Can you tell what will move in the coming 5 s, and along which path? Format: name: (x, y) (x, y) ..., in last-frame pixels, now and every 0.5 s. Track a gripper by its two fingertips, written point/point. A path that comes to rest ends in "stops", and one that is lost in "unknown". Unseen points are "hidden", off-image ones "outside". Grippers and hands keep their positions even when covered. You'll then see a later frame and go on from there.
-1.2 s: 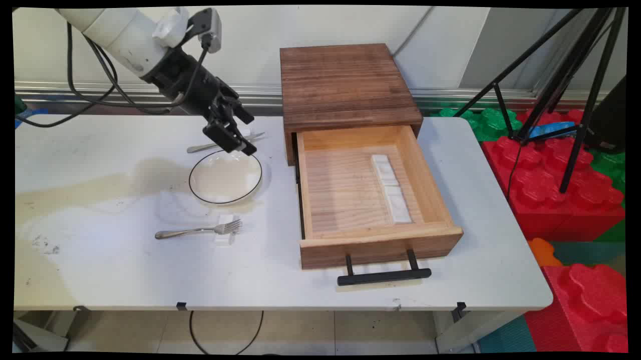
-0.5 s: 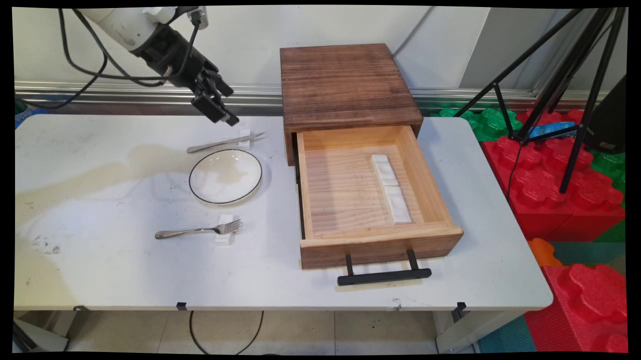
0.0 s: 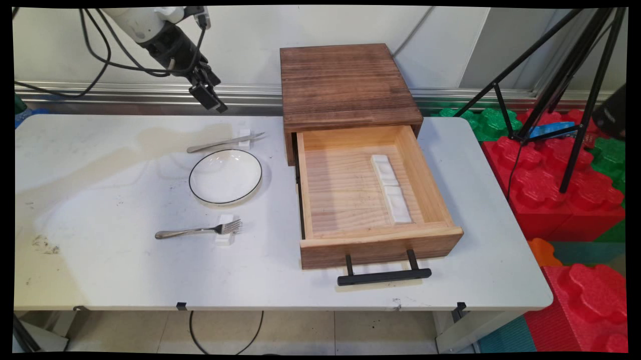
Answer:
silver table knife: (225, 142) (225, 142) (225, 142) (225, 142) (225, 142) (226, 141) (224, 133) (219, 117) (214, 100) (227, 91) (259, 92)
black robot gripper: (223, 110)/(218, 83) (217, 117)/(213, 91) (219, 127)/(216, 103) (222, 137)/(220, 116) (225, 148)/(224, 128) (229, 145)/(227, 134) (229, 137)/(227, 131) (224, 121)/(223, 115) (220, 105)/(219, 99) (232, 96)/(231, 90) (265, 98)/(263, 91)

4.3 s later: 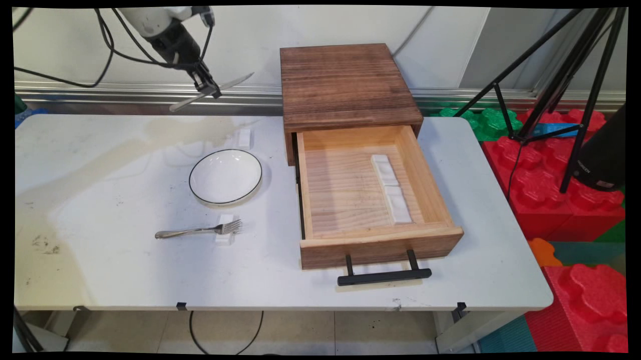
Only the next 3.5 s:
silver table knife: (211, 91) (244, 91) (277, 92) (311, 93) (339, 115) (355, 138) (361, 152) (363, 159)
black robot gripper: (217, 96)/(216, 90) (250, 97)/(248, 91) (282, 98)/(281, 92) (316, 101)/(314, 94) (343, 122)/(340, 116) (358, 145)/(356, 138) (364, 158)/(362, 152) (366, 165)/(364, 159)

